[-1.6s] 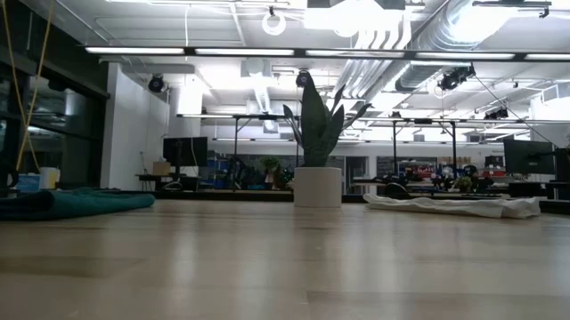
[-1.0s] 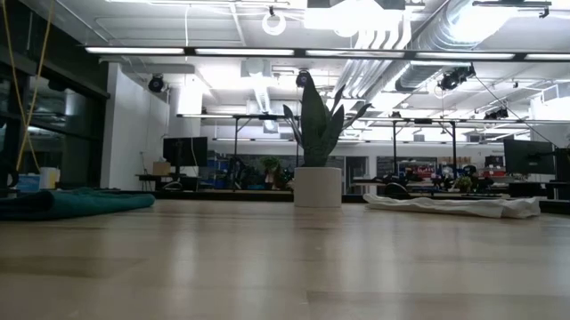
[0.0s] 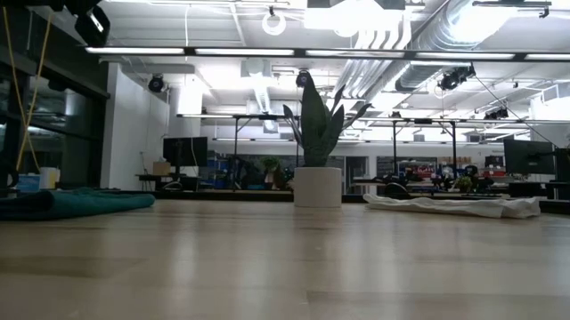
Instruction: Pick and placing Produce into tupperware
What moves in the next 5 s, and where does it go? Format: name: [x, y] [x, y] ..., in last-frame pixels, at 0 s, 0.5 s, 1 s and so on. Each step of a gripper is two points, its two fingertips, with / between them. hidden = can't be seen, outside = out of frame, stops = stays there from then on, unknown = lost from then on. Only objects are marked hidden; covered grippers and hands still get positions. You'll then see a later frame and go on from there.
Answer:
robot's left gripper: outside outside [141, 21]/[141, 21] [145, 48]/[145, 48] [147, 72]/[147, 72] [147, 80]/[147, 80] [145, 88]/[145, 88] [145, 89]/[145, 89] [145, 88]/[145, 88] [142, 75]/[142, 75] [143, 49]/[143, 49]
robot's right gripper: outside outside outside [430, 31]/[430, 31] [421, 85]/[421, 85] [415, 104]/[415, 104] [422, 129]/[422, 129] [434, 100]/[434, 100] [442, 90]/[442, 90] [444, 83]/[444, 83] [445, 82]/[445, 82]

